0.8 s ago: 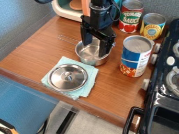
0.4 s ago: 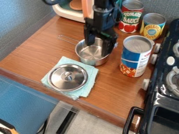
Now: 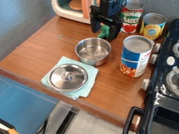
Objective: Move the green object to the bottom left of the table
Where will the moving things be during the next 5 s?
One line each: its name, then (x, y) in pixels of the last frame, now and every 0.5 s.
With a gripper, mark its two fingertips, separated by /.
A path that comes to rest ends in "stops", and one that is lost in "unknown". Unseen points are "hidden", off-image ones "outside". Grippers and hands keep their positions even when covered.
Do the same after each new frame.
green toy broccoli: (106, 32) (106, 32) (106, 32) (104, 31) (104, 30) (104, 30) (104, 30) (104, 21) (94, 21) (68, 35) (42, 50)
black robot gripper: (95, 32)/(110, 41) (92, 29)/(108, 35) (91, 28)/(108, 33) (92, 32)/(110, 34) (94, 32)/(110, 37) (95, 33)/(110, 40) (96, 34)/(108, 41) (96, 25)/(109, 31) (85, 26)/(99, 32) (60, 41)/(74, 47) (35, 56)/(50, 62)

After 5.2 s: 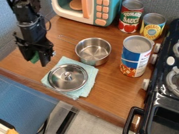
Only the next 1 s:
green toy broccoli: (36, 55) (35, 63) (37, 63)
black robot gripper: (29, 60)/(44, 66) (24, 66)/(42, 72) (22, 65)/(42, 73)

